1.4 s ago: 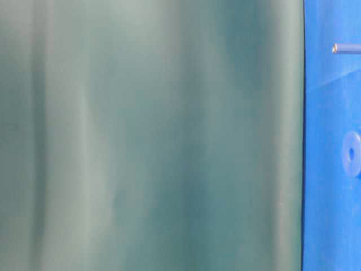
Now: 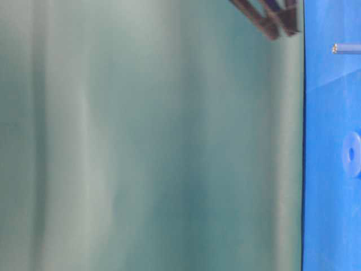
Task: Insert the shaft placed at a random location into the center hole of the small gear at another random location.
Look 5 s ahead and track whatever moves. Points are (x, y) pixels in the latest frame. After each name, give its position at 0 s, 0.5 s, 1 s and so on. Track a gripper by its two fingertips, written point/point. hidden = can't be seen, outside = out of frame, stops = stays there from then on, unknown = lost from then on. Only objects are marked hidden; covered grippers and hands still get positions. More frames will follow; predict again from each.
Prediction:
light blue shaft with brass tip: (351, 49) (351, 49) (351, 49) (327, 50) (310, 51) (310, 84) (315, 143) (320, 158) (336, 156) (352, 155) (355, 154)
black robot gripper: (294, 34)/(274, 38) (355, 56)/(333, 51) (350, 58)/(342, 58) (319, 59)/(314, 58) (301, 61)/(295, 60) (300, 94)/(296, 94) (306, 153)/(301, 152) (311, 169)/(306, 168) (328, 167)/(324, 166) (346, 165)/(341, 164) (346, 167)/(340, 164)

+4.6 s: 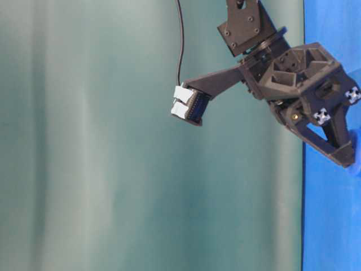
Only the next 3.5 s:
black robot gripper: (350, 165)/(345, 163) (345, 168)/(338, 164) (340, 171)/(331, 166) (328, 172)/(318, 166) (287, 169)/(282, 166) (271, 134)/(267, 132) (237, 63)/(228, 67) (221, 44)/(213, 51)

